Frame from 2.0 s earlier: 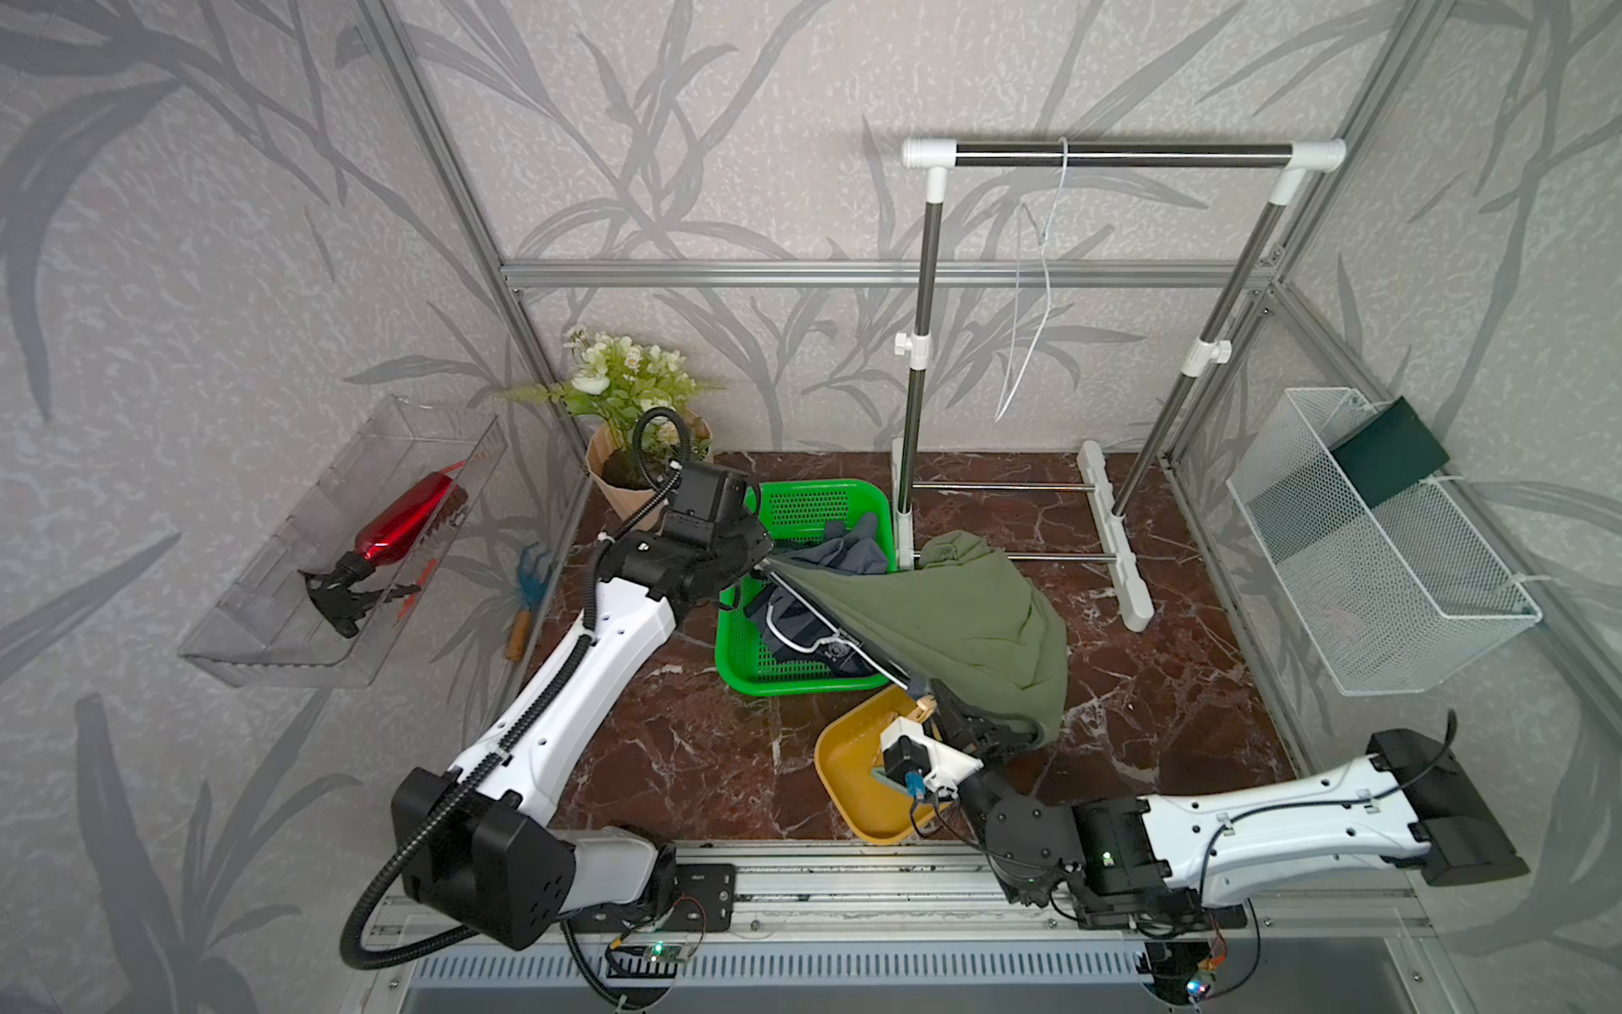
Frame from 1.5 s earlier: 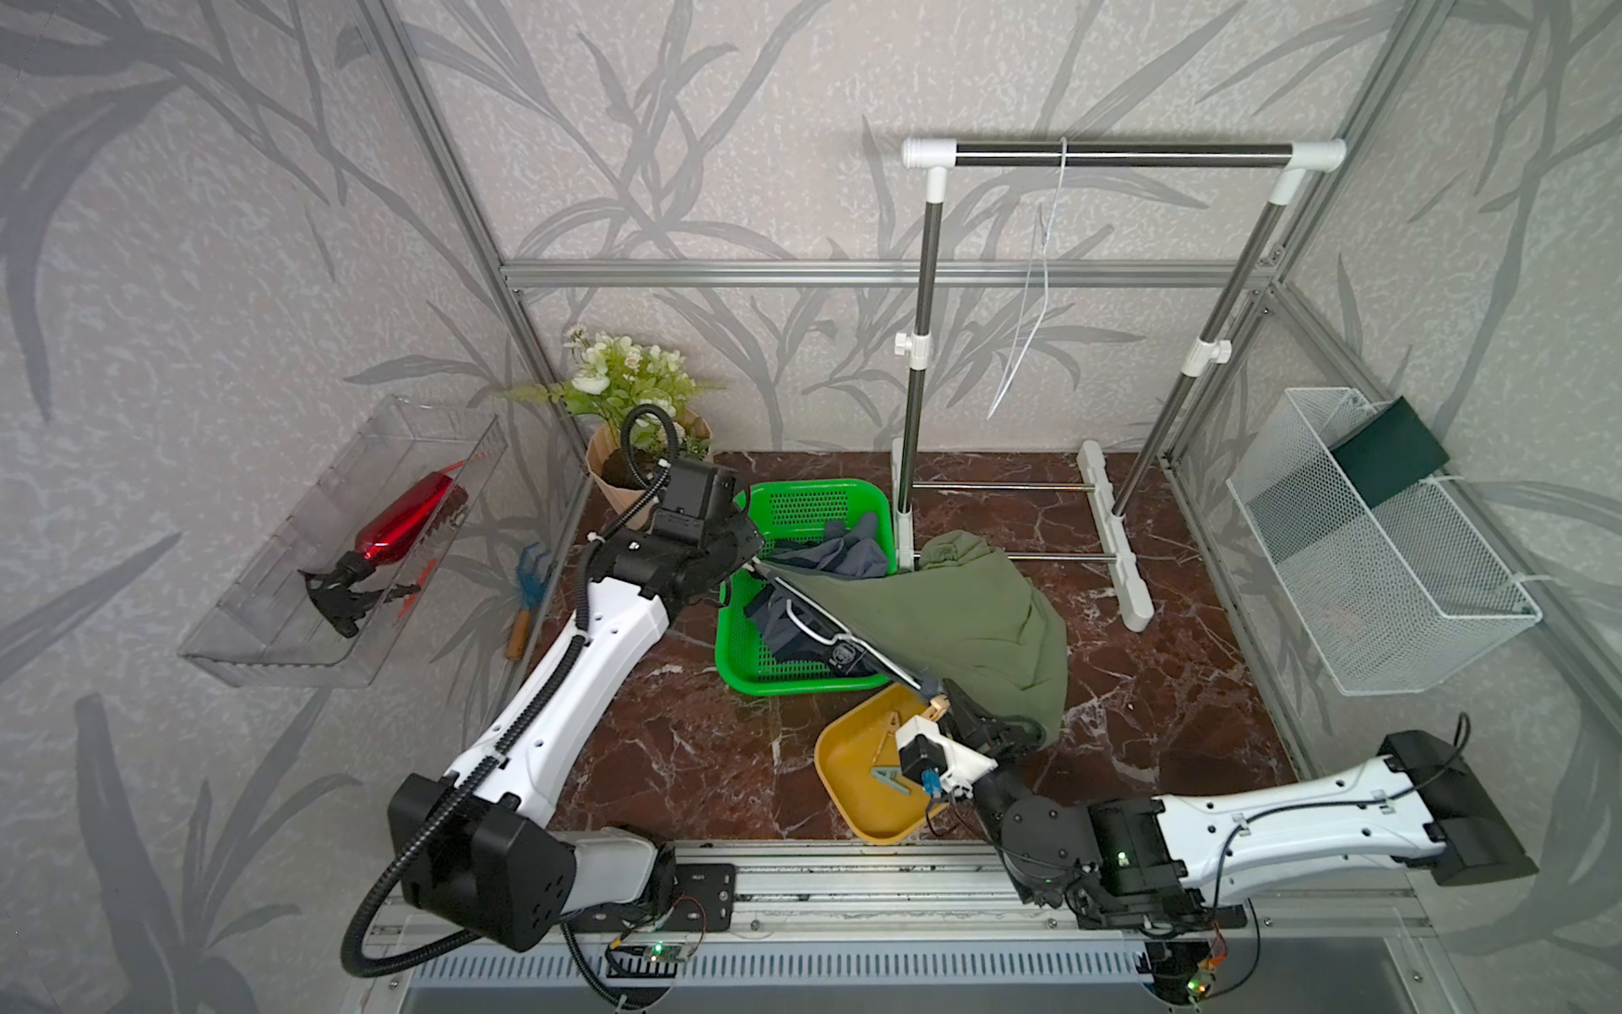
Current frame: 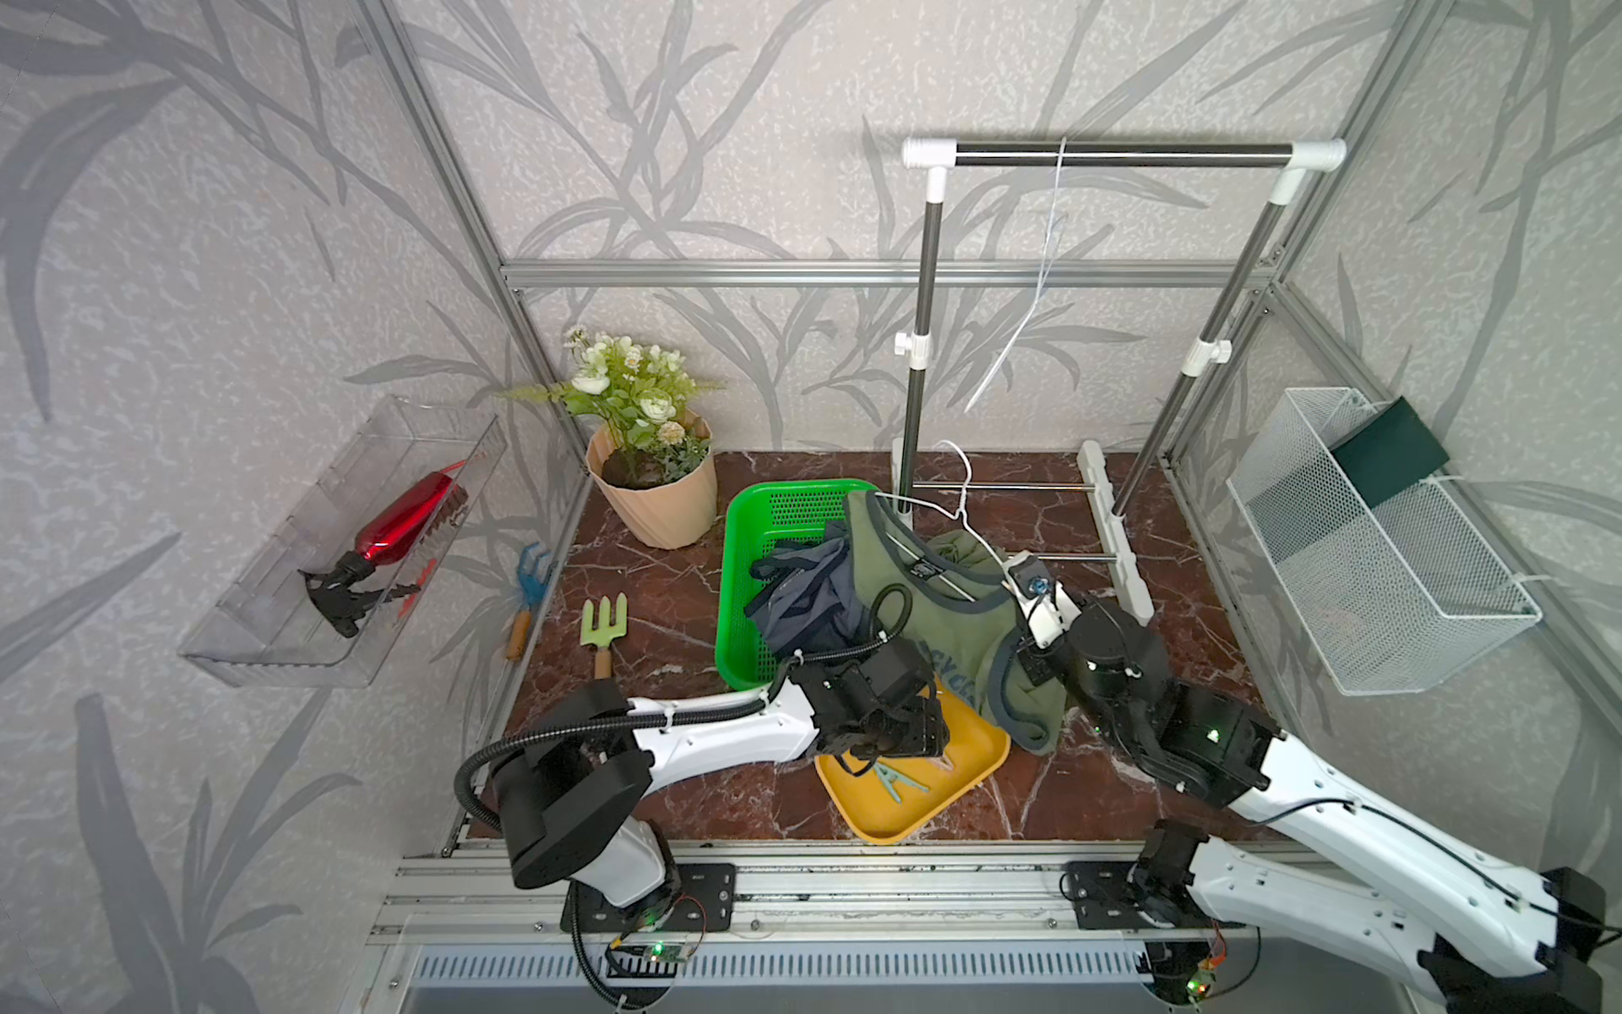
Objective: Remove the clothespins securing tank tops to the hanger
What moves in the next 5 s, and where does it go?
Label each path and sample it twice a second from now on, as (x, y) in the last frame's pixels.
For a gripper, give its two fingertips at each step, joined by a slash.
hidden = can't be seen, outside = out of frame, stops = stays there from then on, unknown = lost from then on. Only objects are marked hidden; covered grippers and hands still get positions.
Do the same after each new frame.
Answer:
white wire hanger: (956, 530) (943, 542) (928, 558) (921, 565) (915, 573) (900, 596) (895, 588) (895, 590) (882, 594) stops
orange clothespin: hidden (1026, 598) (1019, 613) (1009, 619) (999, 624) (988, 644) (953, 659) (956, 657) (958, 645) (958, 628) (958, 614)
robot's left gripper: (898, 739)/(945, 735) (832, 605)/(887, 602) (790, 530)/(845, 513) (824, 531)/(865, 510) (853, 521)/(870, 509) (865, 511)/(868, 509) (861, 508)/(863, 506) (860, 503)/(862, 501) (830, 534)/(831, 531) (812, 533)/(813, 530) (810, 536)/(810, 533)
robot's right gripper: (1016, 593)/(1031, 585) (1020, 600)/(1033, 590) (1003, 618)/(1015, 607) (990, 626)/(1001, 614) (980, 634)/(989, 622) (972, 652)/(980, 640) (966, 665)/(990, 628) (954, 677)/(985, 630) (980, 648)/(1013, 620) (957, 646)/(983, 622) (961, 603)/(975, 584)

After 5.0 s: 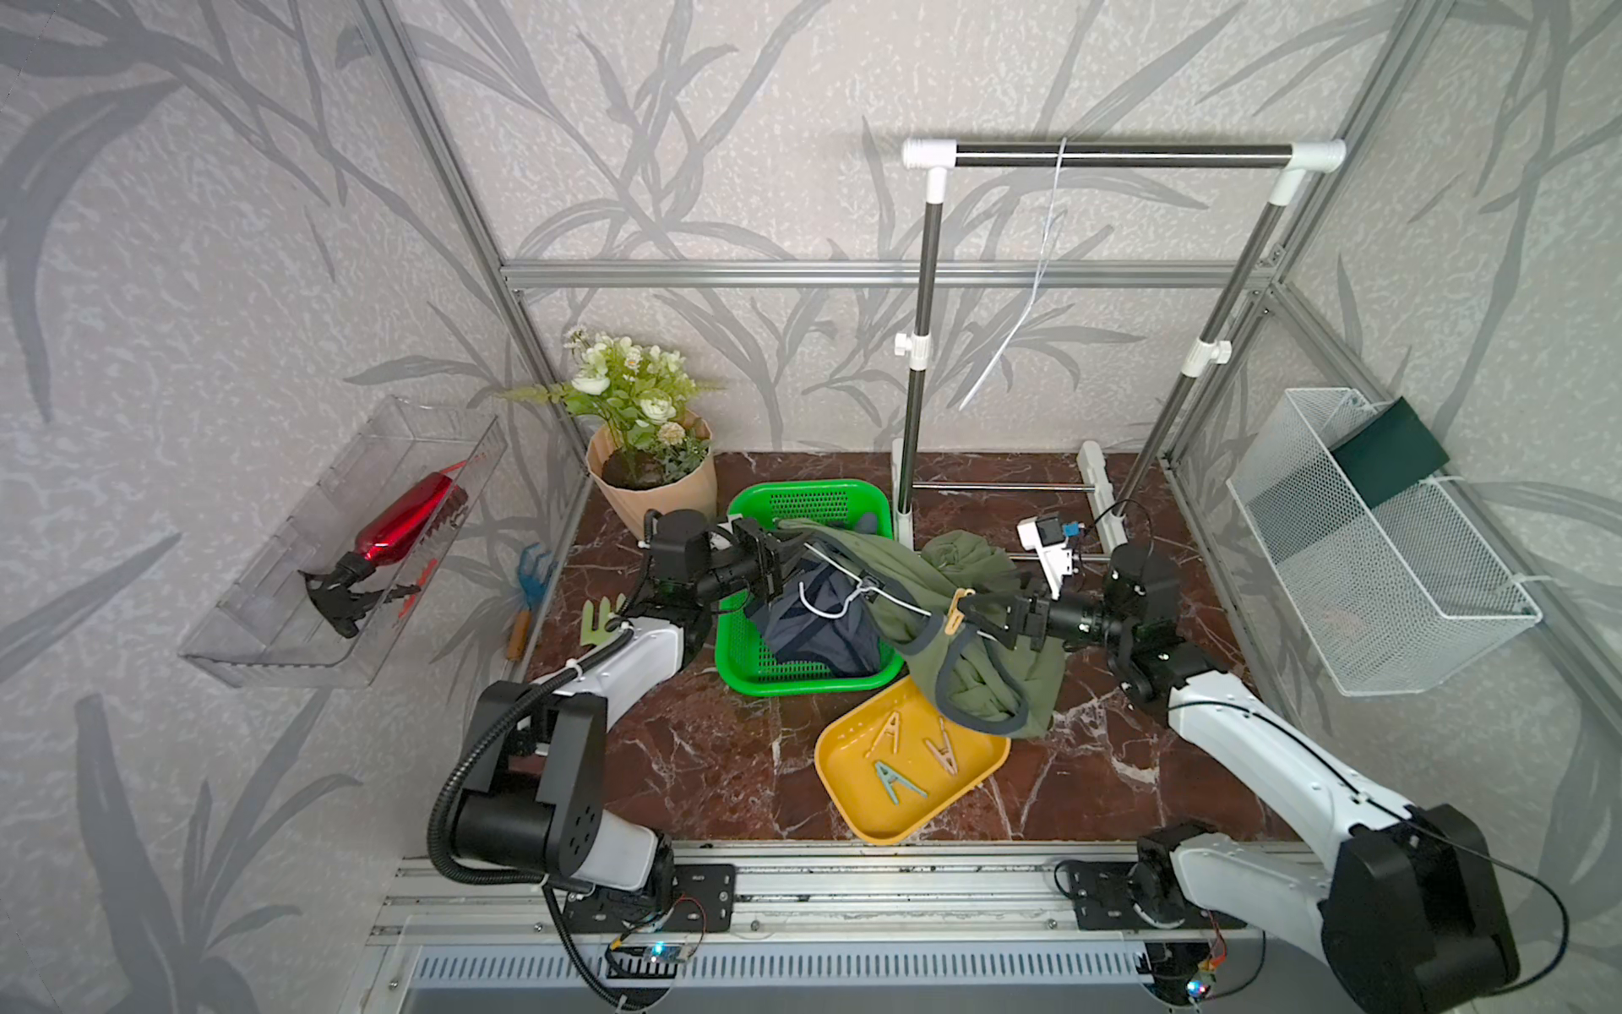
orange clothespin: (958, 613) (958, 609) (960, 604) (980, 592) (955, 685) (935, 733) (917, 773) stops
robot's right gripper: (959, 603)/(973, 584) (947, 606)/(953, 592) (945, 597)/(947, 592) (962, 583)/(965, 575) (933, 683)/(936, 671) (925, 740)/(931, 728) (930, 746)/(958, 698) (867, 653)/(897, 598) (870, 623)/(899, 572) (901, 599)/(932, 553) (904, 598)/(905, 595)

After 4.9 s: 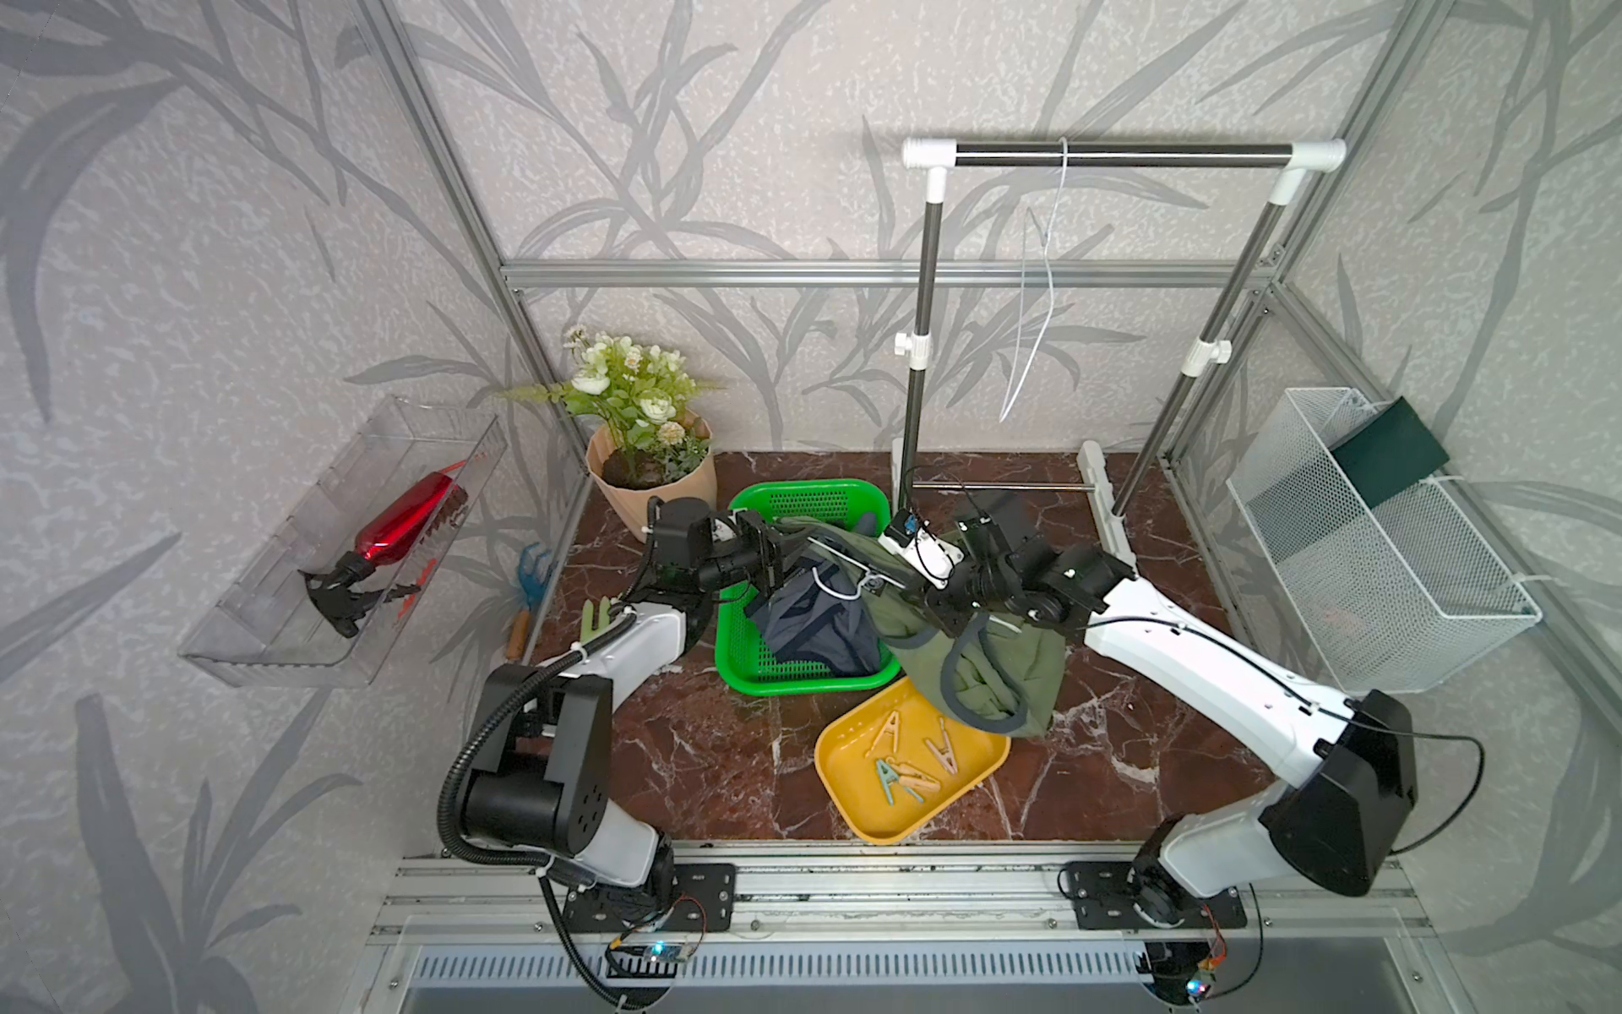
olive green tank top: (953, 619) (953, 619) (953, 620) (951, 621) (943, 623) (940, 627) (936, 633) (933, 636) (941, 634) (913, 561) (855, 483)
white wire hanger: (892, 586) (897, 587) (903, 590) (908, 596) (910, 595) (887, 569) (871, 552) (910, 534) (969, 536) (1011, 554) (1025, 565)
robot's left gripper: (813, 532)/(813, 530) (814, 531)/(814, 529) (816, 537)/(816, 534) (785, 532)/(784, 522) (764, 531)/(764, 526) (795, 564)/(811, 530) (779, 636)/(823, 611) (770, 615)/(829, 597) (824, 577)/(825, 576) (858, 407)/(860, 406) (746, 237)/(748, 236)
robot's right gripper: (903, 597)/(911, 586) (905, 601)/(906, 598) (914, 603)/(916, 600) (935, 607)/(937, 604) (943, 612)/(945, 609) (911, 576)/(913, 574) (891, 552)/(893, 551) (919, 531)/(921, 529) (986, 557)/(988, 555) (1041, 561)/(1044, 559) (1052, 575)/(1055, 573)

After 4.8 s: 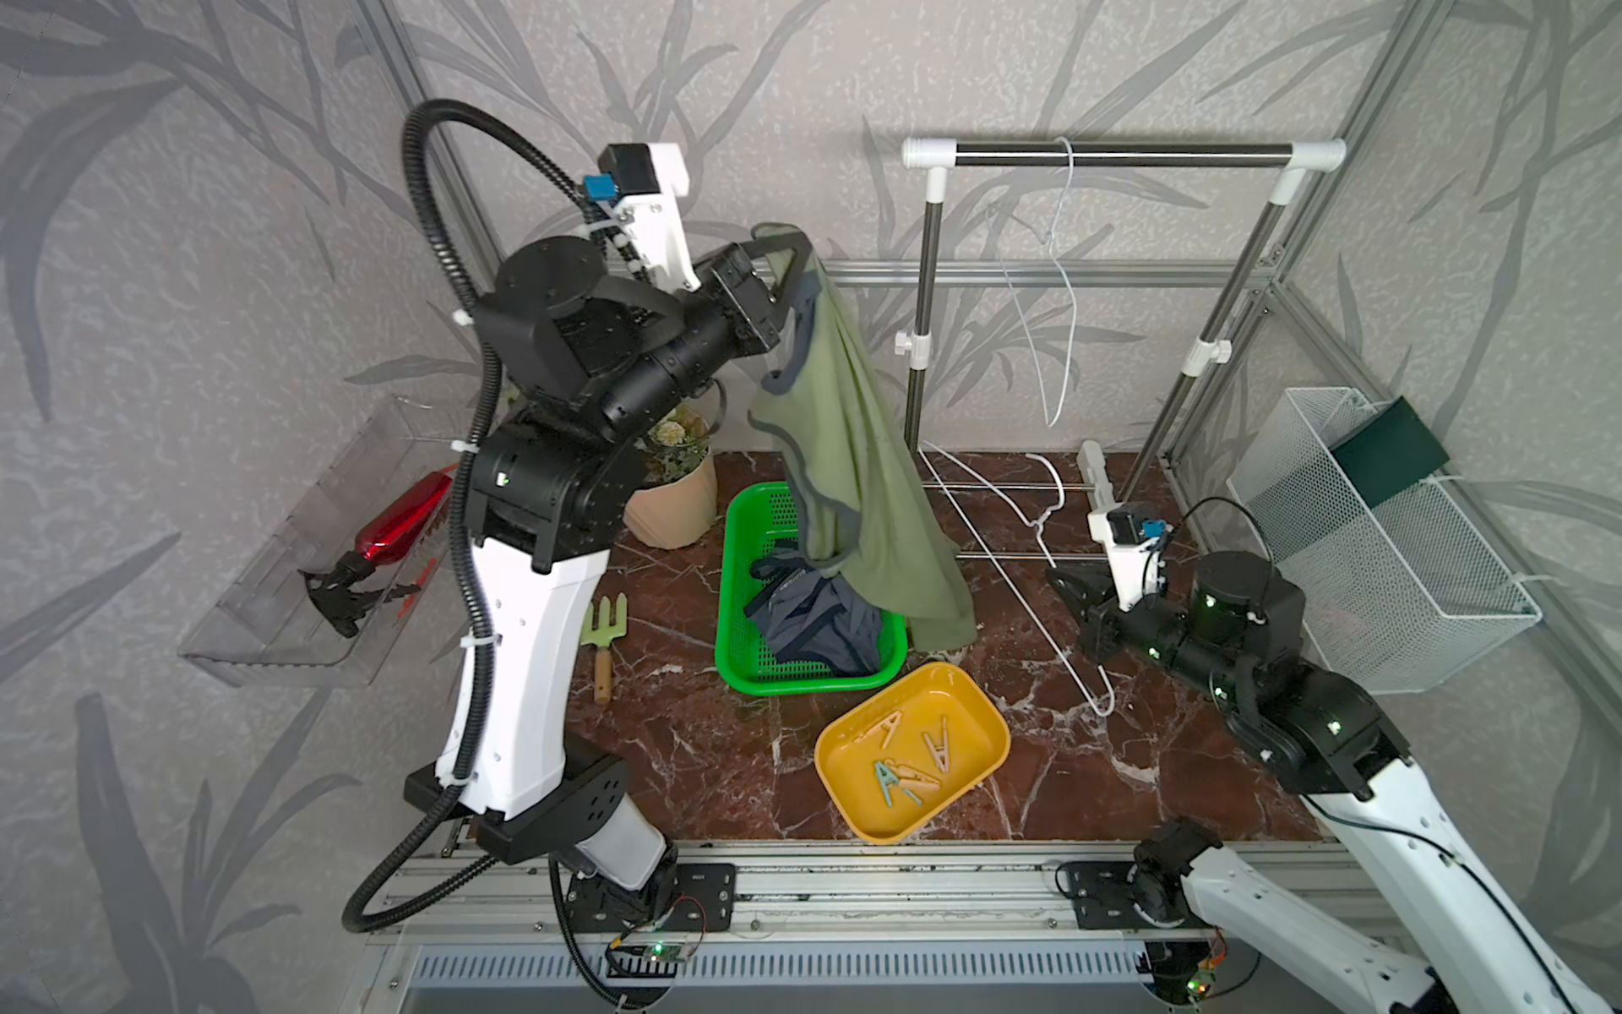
olive green tank top: (857, 456) (852, 522) (848, 588) (846, 607) (844, 608) (839, 595) (815, 595) (800, 611) stops
white wire hanger: (1026, 563) (1023, 569) (1020, 576) (1020, 579) (1023, 580) (1024, 581) (1023, 579) (1035, 571) (1098, 537) (1135, 467) (1120, 384)
robot's left gripper: (801, 241)/(803, 240) (803, 402)/(804, 402) (805, 552)/(830, 542) (836, 547)/(906, 551) (854, 580)/(884, 584) (859, 574)/(861, 574) (766, 515)/(768, 515) (832, 577)/(834, 576) (817, 603)/(845, 592) (775, 549)/(820, 538) (768, 571)/(813, 560)
robot's right gripper: (1048, 573)/(1051, 571) (1044, 585)/(1047, 584) (1039, 593)/(1042, 592) (1040, 593)/(1043, 592) (1046, 595)/(1049, 593) (1045, 597)/(1048, 596) (1044, 595)/(1046, 594) (1045, 594)/(1048, 592) (1110, 533)/(1114, 533) (1155, 470)/(1160, 469) (1126, 373)/(1129, 373)

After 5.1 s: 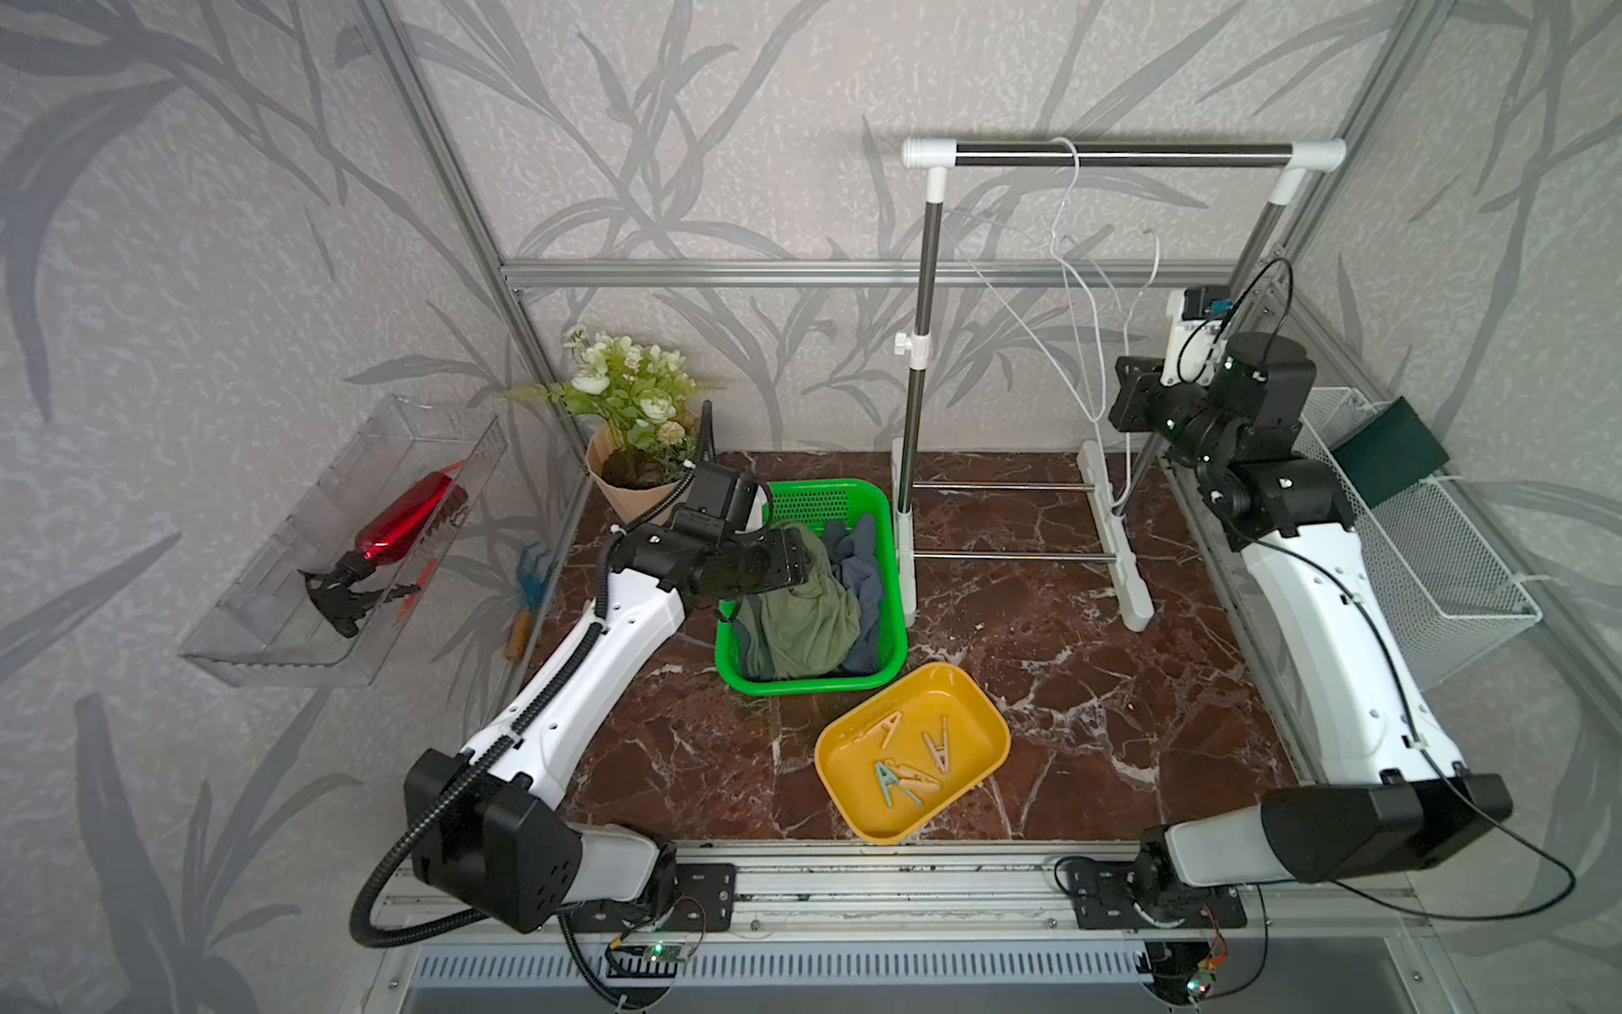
olive green tank top: (798, 603) (798, 603) (798, 603) (798, 603) (798, 603) (798, 603) (797, 602) (794, 601) (781, 604) (742, 608) (745, 611)
white wire hanger: (1118, 373) (1110, 302) (1115, 261) (1107, 272) (1111, 274) (1111, 274) (1102, 274) (1096, 274) (1102, 274) stops
pale blue wire hanger: (1049, 286) (1049, 286) (1047, 286) (1045, 280) (1039, 277) (1034, 276) (1028, 275) stops
green plastic basket: (811, 588) (811, 588) (811, 588) (811, 588) (811, 588) (811, 588) (811, 588) (809, 588) (794, 592) (760, 600) (763, 603)
robot's left gripper: (767, 573)/(813, 562) (766, 591)/(811, 580) (768, 595)/(812, 583) (773, 598)/(817, 586) (779, 598)/(823, 587) (771, 574)/(814, 565) (708, 590)/(754, 581) (668, 568)/(731, 569) (678, 578)/(739, 588) (636, 584)/(698, 579) (653, 575)/(713, 576)
robot's right gripper: (1121, 361)/(1125, 361) (1105, 295)/(1109, 295) (1102, 236)/(1105, 236) (1090, 267)/(1093, 267) (1073, 299)/(1132, 297) (1167, 388)/(1264, 383) (1097, 574)/(1169, 571) (1050, 618)/(1112, 613) (1035, 602)/(1094, 591) stops

